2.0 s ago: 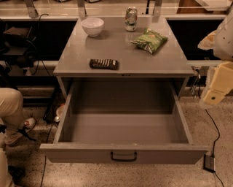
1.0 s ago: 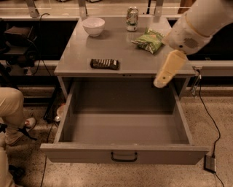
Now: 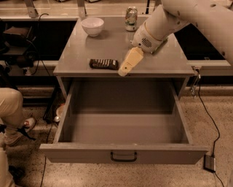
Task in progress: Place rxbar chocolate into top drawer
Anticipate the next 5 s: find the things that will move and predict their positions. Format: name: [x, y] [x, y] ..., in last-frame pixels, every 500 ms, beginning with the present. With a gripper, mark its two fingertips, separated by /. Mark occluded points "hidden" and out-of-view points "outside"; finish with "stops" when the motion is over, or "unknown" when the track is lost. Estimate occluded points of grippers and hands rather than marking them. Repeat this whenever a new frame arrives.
black rxbar chocolate bar: [104, 64] [104, 64] [104, 64] [104, 64] [104, 64] [104, 64] [104, 64] [103, 64] [103, 64] [120, 50] [128, 48]
robot gripper: [122, 74]/[129, 43] [116, 71]/[122, 42] [110, 69]/[115, 43] [102, 70]/[106, 47] [98, 70]/[102, 51] [98, 69]/[100, 55] [97, 68]/[99, 58] [97, 67]/[98, 59] [96, 67]/[98, 59] [112, 52]/[114, 43] [120, 50]/[122, 41]

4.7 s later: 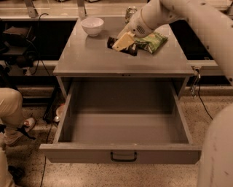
black rxbar chocolate bar: [122, 46] [131, 49] [134, 58] [135, 68] [136, 70] [136, 91] [130, 104] [122, 112] [113, 114] [109, 114] [108, 114]
robot gripper: [115, 49]/[116, 39] [123, 51]/[124, 42] [125, 60]/[127, 52] [125, 69]/[127, 61] [127, 72]/[129, 64] [127, 91]/[129, 83] [122, 104]/[124, 97] [115, 111]/[117, 104] [106, 113]/[109, 106] [102, 113]/[105, 106] [101, 113]/[104, 106]

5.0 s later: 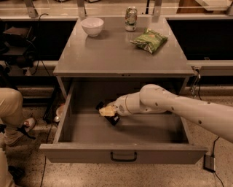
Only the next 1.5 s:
robot gripper: [101, 113]/[104, 106] [107, 114]/[111, 107] [113, 114]/[117, 108] [118, 115]/[121, 109]

